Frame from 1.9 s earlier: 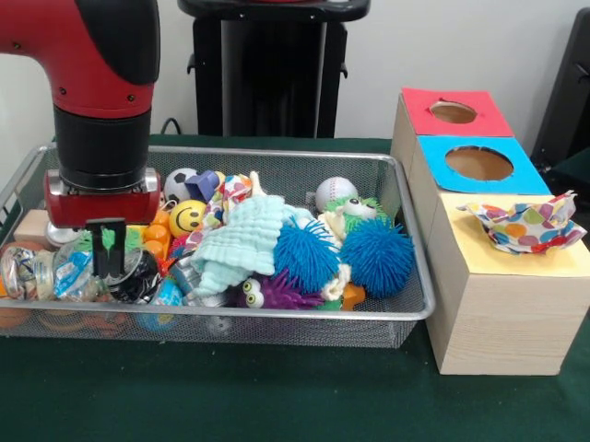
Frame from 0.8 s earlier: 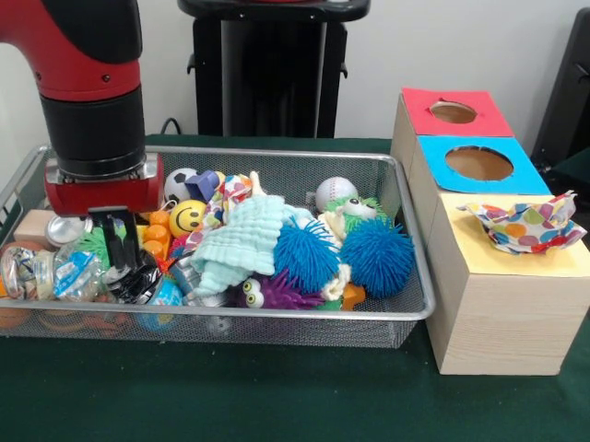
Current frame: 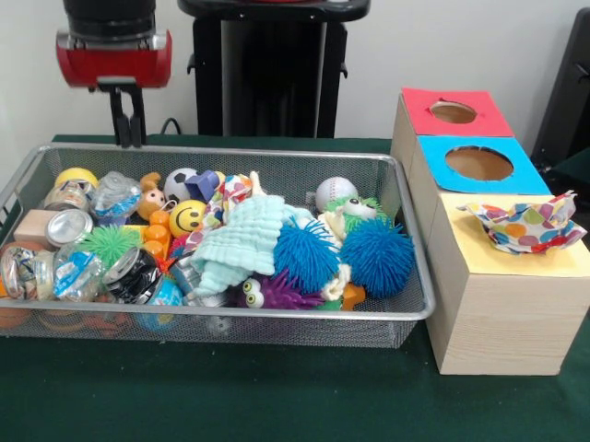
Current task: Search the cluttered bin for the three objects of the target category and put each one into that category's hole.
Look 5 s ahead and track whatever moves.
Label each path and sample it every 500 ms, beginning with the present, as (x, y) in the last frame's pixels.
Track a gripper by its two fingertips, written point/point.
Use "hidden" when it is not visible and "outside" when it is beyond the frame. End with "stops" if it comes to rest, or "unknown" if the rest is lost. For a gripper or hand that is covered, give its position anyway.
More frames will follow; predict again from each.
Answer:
gripper: (127, 150)/(127, 150) (130, 121)/(130, 121) (153, 122)/(153, 122) (164, 134)/(164, 134) (165, 136)/(165, 136) (171, 130)/(171, 130) (190, 134)/(190, 134) (185, 145)/(185, 145) (151, 171)/(151, 171) (133, 178)/(133, 178) (137, 179)/(137, 179)

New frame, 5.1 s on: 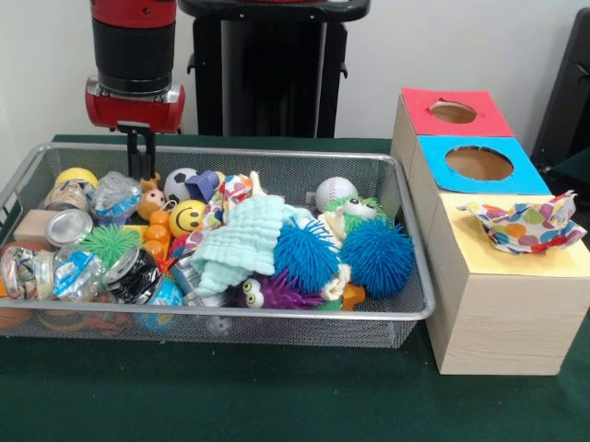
gripper: (137, 179)/(137, 179) (137, 179)/(137, 179) (155, 180)/(120, 178) (166, 154)/(132, 152) (205, 140)/(174, 139) (217, 151)/(189, 150) (218, 167)/(190, 166) (225, 180)/(197, 179) (228, 181)/(201, 179) (229, 157)/(201, 155) (232, 135)/(204, 132)

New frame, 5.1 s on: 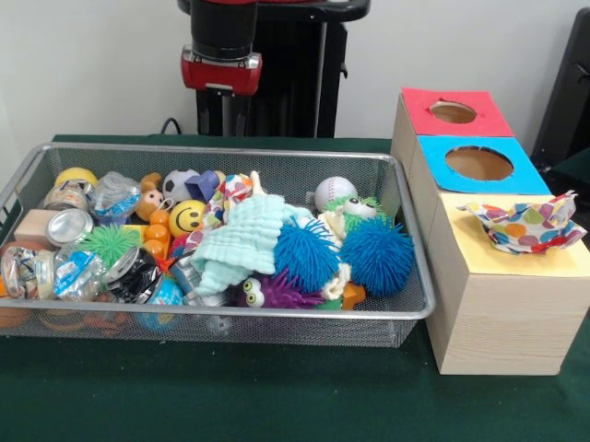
purple toy block: (203, 186) (203, 186) (203, 186) (203, 186) (213, 188) (228, 193) (220, 194) stops
gripper: (233, 135)/(204, 132) (237, 141)/(209, 138) (233, 151)/(204, 148) (222, 166)/(192, 162) (241, 177)/(211, 174) (268, 182)/(238, 180) (265, 182)/(235, 179) (248, 174)/(217, 170) (241, 174)/(210, 169) (256, 176)/(225, 172) (261, 177)/(230, 174)

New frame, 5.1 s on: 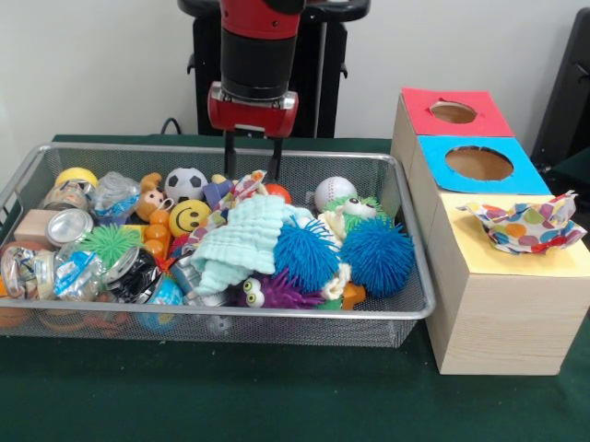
crumpled polka-dot paper: (228, 208) (227, 209) (223, 211) (224, 213) (225, 213) (217, 204) (271, 129) (328, 79) (381, 100) (407, 154) (423, 183)
gripper: (262, 179)/(231, 176) (257, 187)/(226, 184) (245, 195)/(216, 191) (234, 194)/(234, 194) (236, 194)/(236, 194) (236, 173)/(236, 173) (282, 85)/(282, 85) (332, 36)/(332, 36) (392, 56)/(392, 56) (412, 111)/(412, 111) (417, 158)/(417, 158)

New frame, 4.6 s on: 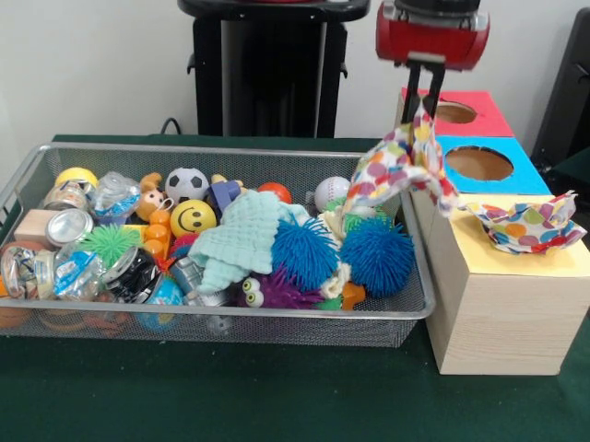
crumpled polka-dot paper: (404, 168) (428, 187) (468, 146) (501, 133) (495, 183) (473, 198) (489, 194) (525, 195) (520, 245) (502, 287) (501, 291)
gripper: (410, 124)/(410, 124) (424, 156)/(424, 156) (468, 104)/(468, 104) (497, 86)/(497, 86) (499, 131)/(499, 131) (482, 169)/(482, 169) (504, 167)/(504, 167) (551, 147)/(551, 147) (530, 198)/(530, 198) (493, 249)/(493, 249) (497, 245)/(497, 245)

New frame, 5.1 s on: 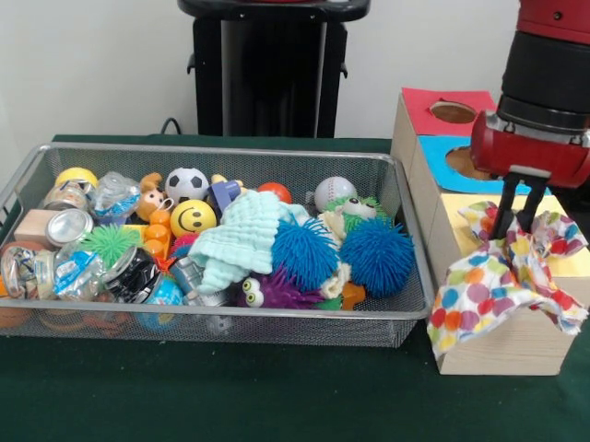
crumpled polka-dot paper: (502, 289) (519, 260) (513, 272) (500, 295) (498, 297) (484, 277) (462, 259) (459, 255) (464, 250) (468, 240) (468, 231)
gripper: (501, 242)/(501, 242) (530, 230)/(530, 230) (520, 239)/(520, 239) (500, 258)/(500, 258) (500, 257)/(500, 257) (492, 248)/(492, 248) (480, 233)/(480, 233) (481, 235)/(481, 235) (484, 235)/(484, 235) (493, 227)/(493, 227) (497, 224)/(497, 224)

